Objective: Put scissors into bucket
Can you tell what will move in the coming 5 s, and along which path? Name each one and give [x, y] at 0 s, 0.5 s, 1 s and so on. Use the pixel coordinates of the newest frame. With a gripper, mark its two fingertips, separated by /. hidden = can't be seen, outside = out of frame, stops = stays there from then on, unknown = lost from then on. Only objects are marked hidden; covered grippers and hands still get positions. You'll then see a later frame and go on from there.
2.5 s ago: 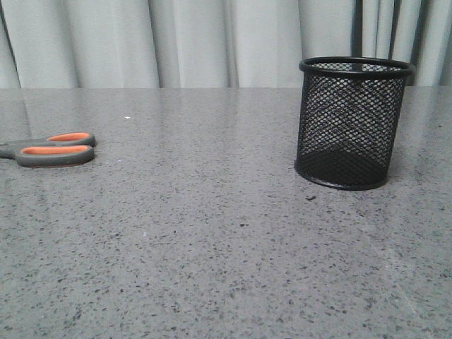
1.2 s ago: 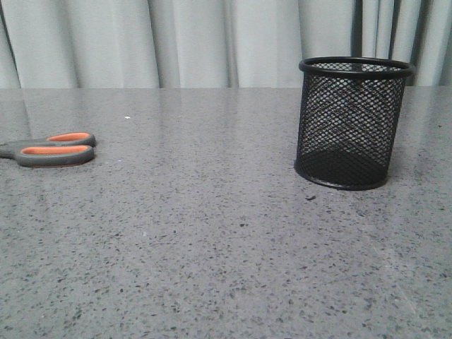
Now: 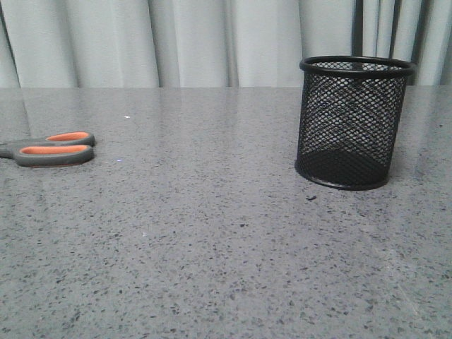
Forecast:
grey and orange scissors: [47, 149] [47, 149] [47, 149] [47, 149] [47, 149] [47, 149] [47, 149] [47, 149] [47, 149] [48, 148] [48, 104]
robot's left gripper: outside outside outside outside outside outside outside outside [4, 137]/outside [9, 145]/outside [2, 149]/outside

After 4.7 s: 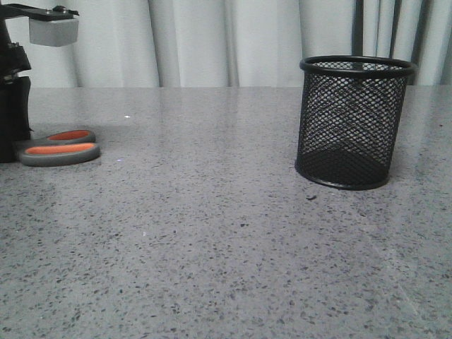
grey and orange scissors: [49, 148] [47, 75] hidden hidden hidden hidden hidden hidden hidden [359, 14] [388, 32]
robot's left gripper: [6, 148]/outside [1, 133]/outside outside outside outside outside outside outside outside outside outside

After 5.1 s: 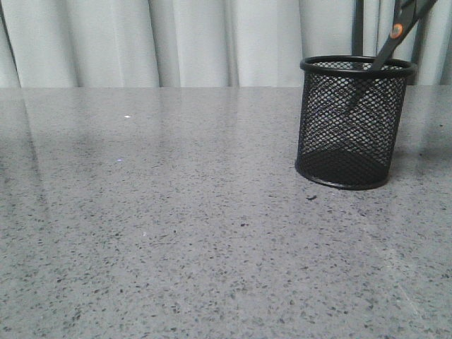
grey and orange scissors: [394, 35] [379, 51] [388, 64] [390, 69] stops

